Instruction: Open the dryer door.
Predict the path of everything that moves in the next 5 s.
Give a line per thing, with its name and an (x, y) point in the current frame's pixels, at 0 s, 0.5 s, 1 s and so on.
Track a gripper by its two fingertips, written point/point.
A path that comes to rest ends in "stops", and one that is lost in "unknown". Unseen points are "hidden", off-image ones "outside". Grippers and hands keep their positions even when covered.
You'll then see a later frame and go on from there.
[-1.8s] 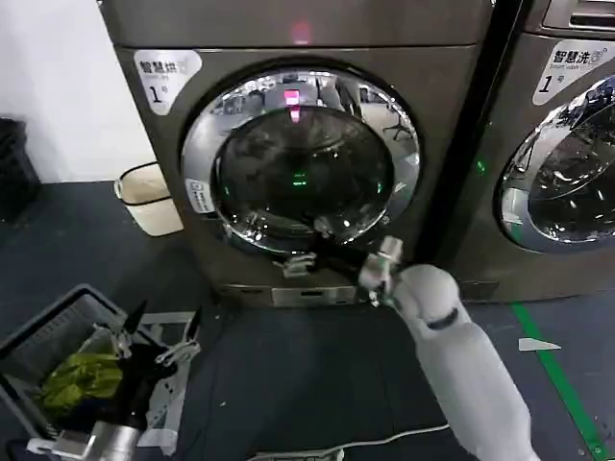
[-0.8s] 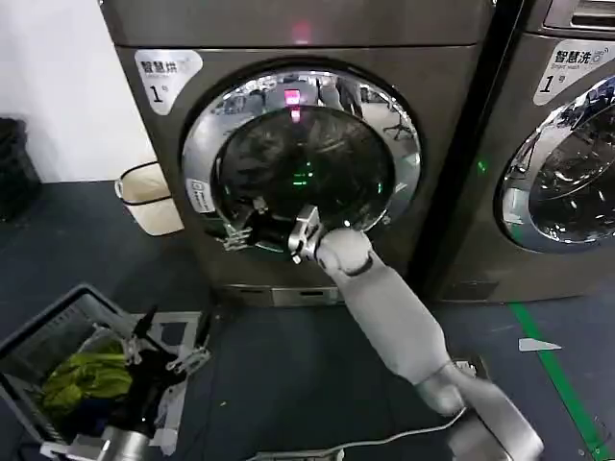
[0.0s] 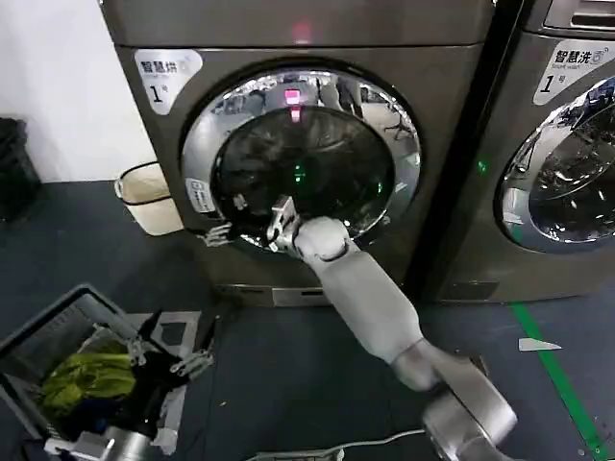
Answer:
round chrome and glass dryer door: (301, 161) (298, 174) (298, 189) (299, 196) (300, 200) (300, 200) (311, 215) (346, 240) (398, 252) (455, 254) (512, 257)
left gripper: (160, 308)/(217, 316) (140, 305)/(193, 311) (98, 292)/(152, 293) (101, 266)/(151, 270) (119, 235)/(163, 245) (152, 204)/(185, 222) (205, 214)/(227, 253) (258, 235)/(277, 277) (320, 250)/(341, 291) (390, 259)/(412, 305) (460, 269)/(483, 318)
right gripper: (184, 230)/(216, 195) (186, 267)/(210, 219) (213, 308)/(223, 253) (238, 328)/(234, 273) (263, 340)/(251, 286) (302, 335)/(296, 281) (367, 310)/(366, 261) (462, 269)/(484, 230) outside outside outside

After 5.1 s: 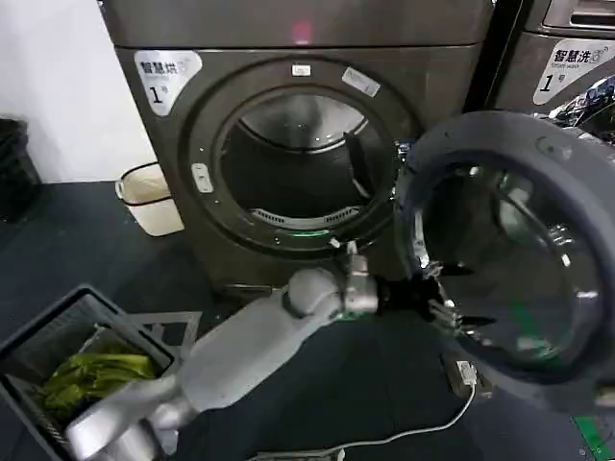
round chrome and glass dryer door: (524, 257) (537, 229) (537, 210) stops
left gripper: (474, 271)/(497, 321) (508, 250)/(537, 296) (501, 236)/(533, 278) (490, 229)/(519, 269) (524, 221)/(561, 266) (461, 224)/(486, 273) (362, 242)/(382, 289) (274, 278)/(290, 324) (202, 294)/(212, 345) (136, 310)/(140, 364) (102, 320)/(102, 373)

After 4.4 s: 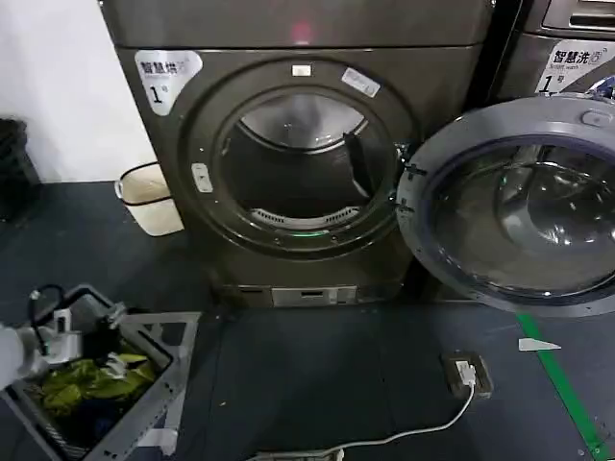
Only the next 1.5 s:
left gripper: (144, 307)/(149, 362) (104, 319)/(105, 372) (95, 323)/(92, 377) (85, 328)/(79, 383)

